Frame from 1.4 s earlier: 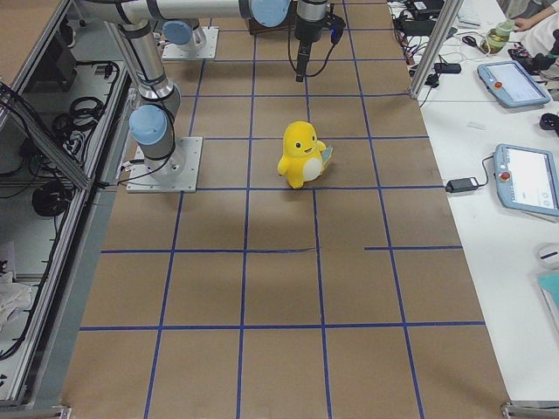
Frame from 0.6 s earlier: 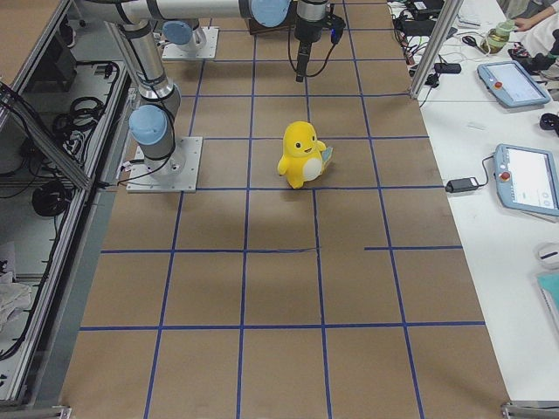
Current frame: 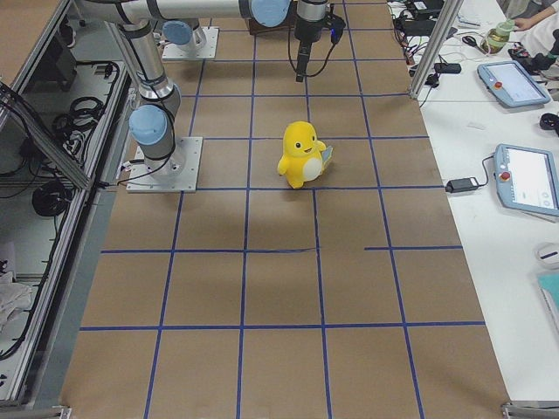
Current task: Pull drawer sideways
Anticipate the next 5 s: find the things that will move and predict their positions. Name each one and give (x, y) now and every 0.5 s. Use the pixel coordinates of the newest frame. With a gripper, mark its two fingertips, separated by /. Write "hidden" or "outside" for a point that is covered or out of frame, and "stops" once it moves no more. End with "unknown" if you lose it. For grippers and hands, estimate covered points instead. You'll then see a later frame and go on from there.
robot's left gripper: outside outside outside outside/(282, 13) outside/(280, 17) outside/(285, 14) outside/(285, 14) outside/(286, 12) outside/(284, 8) outside/(285, 4) outside/(287, 1)

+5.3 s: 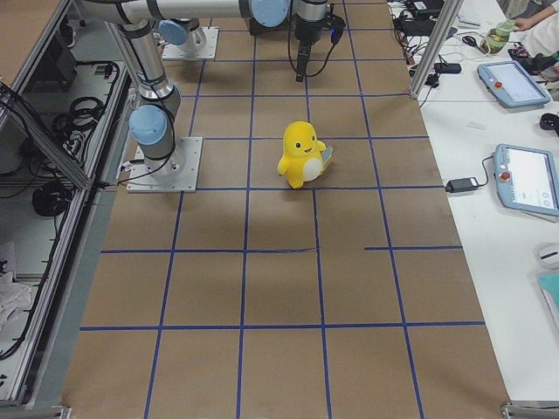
robot's left gripper: outside/(288, 1) outside/(290, 5) (291, 3)/(290, 7) (292, 4)/(291, 9) (292, 7)/(291, 11) (293, 7)/(292, 12) (293, 8)/(292, 13) (293, 9)/(292, 13) (294, 4)/(292, 22) (296, 8)/(297, 28) outside/(293, 12)

